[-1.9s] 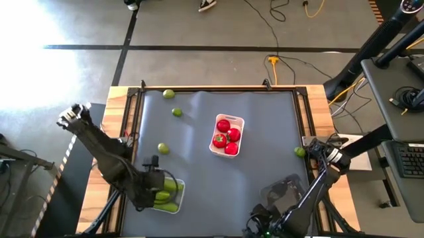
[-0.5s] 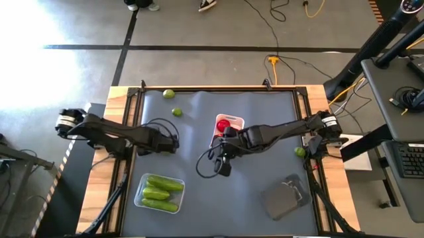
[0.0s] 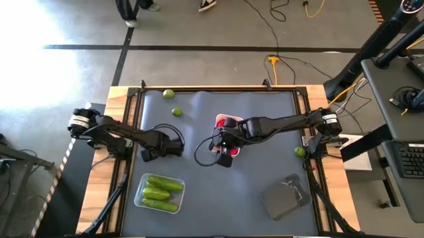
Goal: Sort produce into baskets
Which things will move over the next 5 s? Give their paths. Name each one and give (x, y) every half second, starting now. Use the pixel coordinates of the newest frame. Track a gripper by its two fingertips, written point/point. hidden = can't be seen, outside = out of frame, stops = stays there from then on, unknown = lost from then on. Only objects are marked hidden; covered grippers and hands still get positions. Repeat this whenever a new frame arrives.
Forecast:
yellow-green lime: hidden hidden hidden hidden hidden hidden hidden (223, 148) (217, 168) hidden hidden
robot's left gripper: (161, 154)/(172, 150) (160, 150)/(168, 147) (172, 127)/(179, 127) (204, 103)/(210, 106) (216, 100)/(221, 103) (227, 104)/(232, 107) (231, 109)/(236, 114) (228, 140)/(230, 147) (215, 173)/(216, 182) (211, 176)/(213, 186) (210, 176)/(212, 185)
robot's right gripper: (216, 152)/(219, 138) (218, 150)/(221, 136) (224, 144)/(227, 129) (238, 122)/(247, 110) (240, 115)/(251, 105) (255, 110)/(265, 99) (265, 113)/(274, 102) (250, 134)/(255, 120) (236, 166)/(240, 153) (230, 196)/(233, 181) (226, 192)/(229, 178)

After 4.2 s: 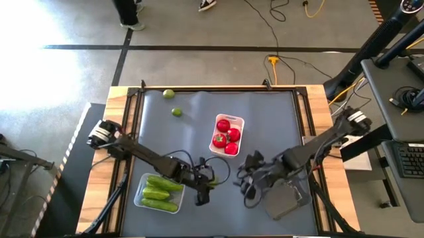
robot's left gripper: (213, 179)/(214, 187) (211, 177)/(212, 186) (210, 176)/(212, 185) (204, 173)/(208, 188) (183, 155)/(190, 170) (173, 142)/(182, 156) (174, 143)/(185, 154) (177, 147)/(188, 158) (175, 146)/(186, 157) (179, 138)/(191, 150) (179, 140)/(191, 152)
robot's right gripper: (234, 183)/(238, 169) (226, 196)/(228, 181) (226, 192)/(229, 177) (220, 192)/(222, 176) (211, 190)/(213, 173) (206, 190)/(207, 174) (208, 187)/(208, 173) (209, 186)/(209, 175) (250, 191)/(252, 180) (269, 196)/(275, 188) (269, 201)/(278, 189)

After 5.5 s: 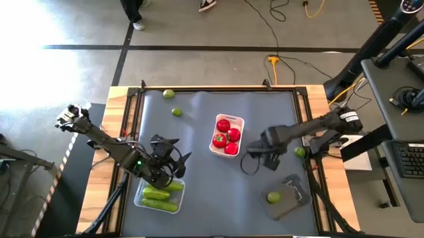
green lime: (299, 152) (299, 152) (299, 152) (300, 153) (300, 156) (295, 173) hidden hidden hidden hidden (282, 189)
robot's left gripper: (180, 140)/(191, 152) (183, 147)/(193, 160) (183, 144)/(193, 157) (183, 146)/(193, 159) (183, 147)/(193, 160) (183, 147)/(193, 160) (183, 143)/(194, 156) (186, 150)/(195, 165) (186, 140)/(196, 150) (175, 112)/(189, 116) (171, 112)/(185, 114)
robot's right gripper: (276, 159)/(284, 145) (295, 157)/(299, 143) (296, 157)/(300, 143) (299, 162)/(301, 148) (301, 157)/(302, 151) (283, 165)/(288, 160) (283, 197)/(287, 192) (281, 194)/(286, 188) (276, 195)/(284, 185) (259, 181)/(267, 171) (253, 160)/(260, 148)

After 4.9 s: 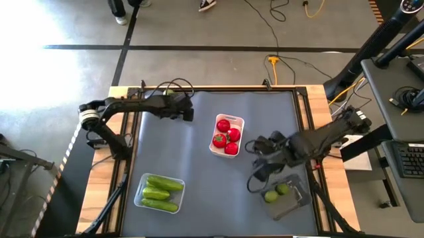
small dark green lime: hidden hidden hidden hidden (196, 154) hidden hidden hidden (217, 184) hidden hidden
robot's left gripper: (171, 112)/(185, 115) (172, 112)/(186, 113) (175, 114)/(183, 114) (190, 122)/(196, 126) (202, 166)/(205, 174) (216, 179)/(218, 188) (216, 178)/(219, 190) (203, 169)/(206, 184) (186, 160)/(195, 173) (188, 157)/(197, 170) (176, 153)/(186, 163)
robot's right gripper: (253, 164)/(261, 152) (255, 138)/(261, 125) (256, 130)/(262, 118) (251, 131)/(258, 119) (237, 166)/(240, 155) (243, 196)/(247, 186) (239, 202)/(242, 191) (232, 196)/(235, 181) (216, 189)/(217, 174) (215, 191)/(215, 178) (216, 186)/(217, 179)

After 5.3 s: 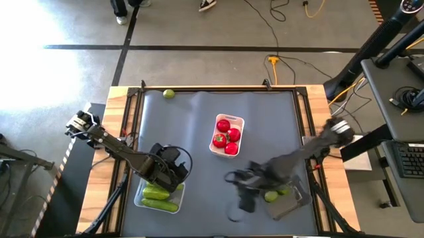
pale green lime: (169, 94) (169, 94) (169, 94) (169, 94) hidden hidden hidden hidden hidden hidden (199, 152)
robot's left gripper: (175, 152)/(185, 162) (178, 145)/(189, 153) (178, 144)/(190, 152) (169, 125)/(180, 132) (159, 101)/(172, 102) (163, 99)/(175, 99) (161, 98)/(173, 98) (163, 96)/(175, 96) (167, 97)/(175, 96) (174, 92)/(179, 93) (197, 120)/(201, 124)
robot's right gripper: (238, 194)/(240, 187) (286, 196)/(291, 191) (291, 203)/(297, 199) (288, 211)/(298, 201) (277, 214)/(288, 203) (259, 196)/(268, 181) (259, 163)/(268, 148) (254, 152)/(262, 136) (252, 150)/(259, 134) (251, 151)/(258, 136) (248, 159)/(254, 143)

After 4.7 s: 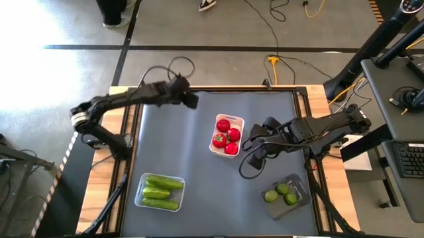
pale green lime: hidden (199, 152) (209, 171) hidden hidden hidden hidden hidden (217, 175) (216, 175) hidden
robot's left gripper: (184, 95)/(189, 97) (201, 146)/(204, 152) (212, 174)/(215, 181) (216, 179)/(218, 186) (216, 177)/(218, 183) (217, 173)/(219, 179) (217, 172)/(219, 178) (217, 172)/(220, 179) (212, 170)/(214, 184) (177, 146)/(182, 160) (163, 150)/(172, 162)
robot's right gripper: (248, 152)/(255, 136) (250, 166)/(257, 150) (253, 191)/(260, 174) (255, 197)/(263, 181) (252, 198)/(260, 182) (250, 199)/(257, 182) (249, 201)/(256, 184) (248, 202)/(254, 184) (238, 200)/(242, 181) (217, 191)/(219, 174) (215, 187)/(215, 172)

